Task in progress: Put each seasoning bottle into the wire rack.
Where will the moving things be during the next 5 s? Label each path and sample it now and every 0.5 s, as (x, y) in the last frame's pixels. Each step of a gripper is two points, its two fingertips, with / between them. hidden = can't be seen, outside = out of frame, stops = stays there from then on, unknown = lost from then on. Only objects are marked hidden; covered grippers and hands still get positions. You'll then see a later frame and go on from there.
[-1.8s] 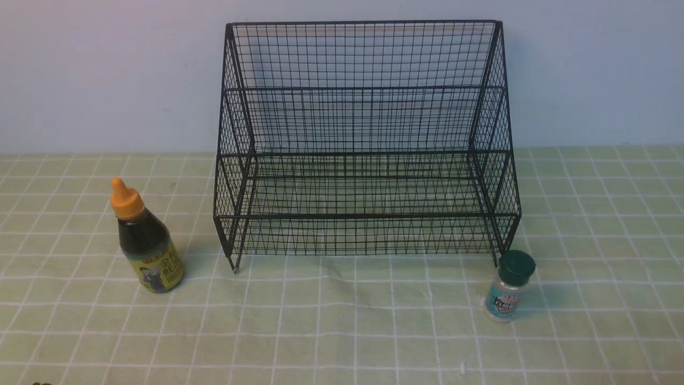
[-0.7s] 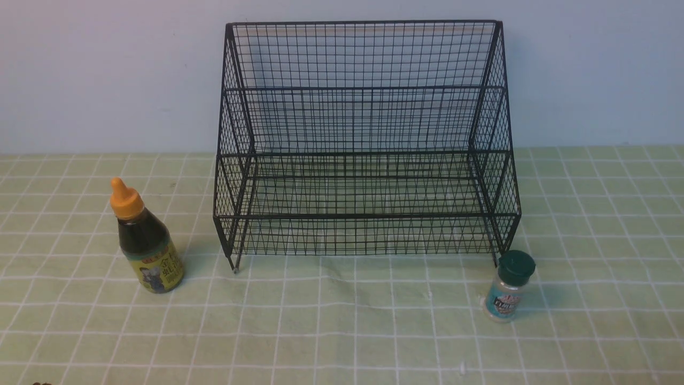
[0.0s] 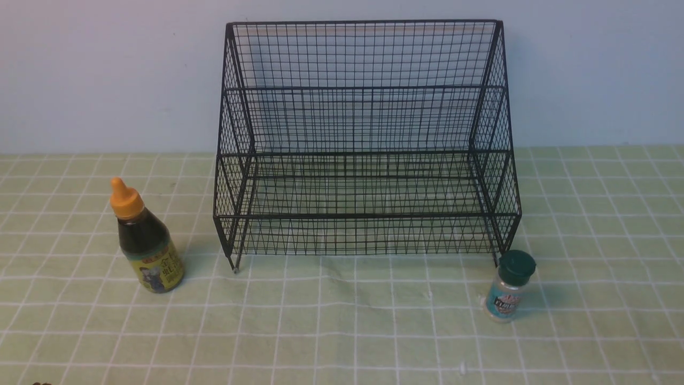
small shaker bottle with green cap: (510, 286) (510, 286) (510, 286) (509, 286) (504, 275) (491, 249) (478, 222) (469, 207) stops
robot's right gripper: outside outside (576, 230)/(579, 229) (502, 271)/(550, 256) (510, 286)/(538, 277) (523, 136)/(557, 128) (469, 173)/(497, 166) (457, 193)/(489, 185) (615, 28)/(628, 25) outside outside

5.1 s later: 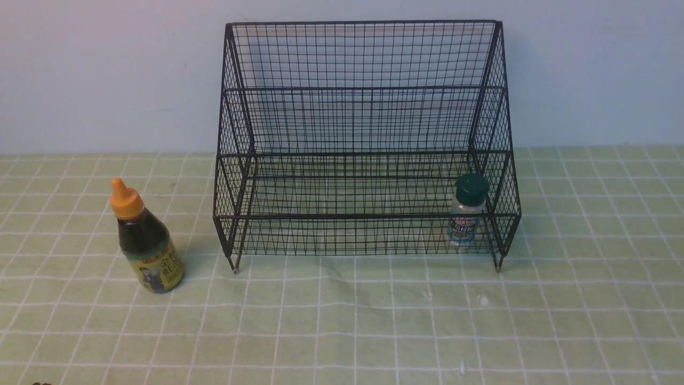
dark sauce bottle with orange cap: (146, 241) (146, 241) (146, 241) (146, 241) (146, 241) (146, 241) (146, 241) (146, 241) (146, 241) (146, 241) (147, 220)
robot's left gripper: outside outside outside outside outside (28, 354)/(28, 354) outside (47, 246)/(47, 246) (119, 186)/(120, 187) (88, 172)/(135, 179) (109, 206)/(159, 215)

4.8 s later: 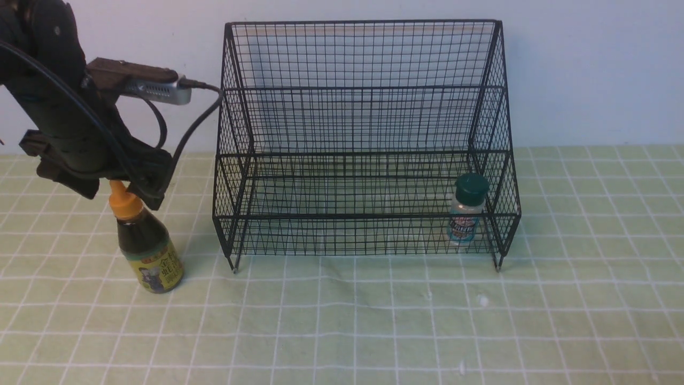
dark sauce bottle with orange cap: (146, 241) (149, 179) (151, 117) (185, 116) (248, 155) (261, 159) (268, 167) (276, 192) (281, 192) stops
robot's left gripper: (99, 192)/(155, 202) (118, 216)/(145, 221) (94, 87)/(126, 90) (145, 60)/(175, 58) (231, 107)/(258, 111) (252, 102)/(275, 110) (253, 139)/(274, 147) (262, 162)/(283, 170) (256, 146)/(287, 156) (181, 41)/(181, 41) (32, 116)/(32, 116)

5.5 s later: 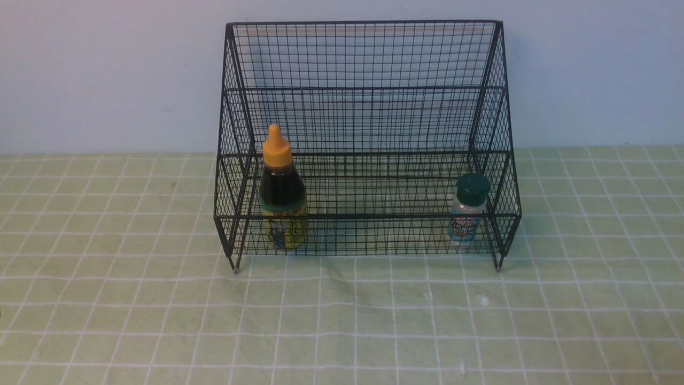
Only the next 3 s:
robot's left gripper: outside outside (11, 369)/(11, 369) outside stops

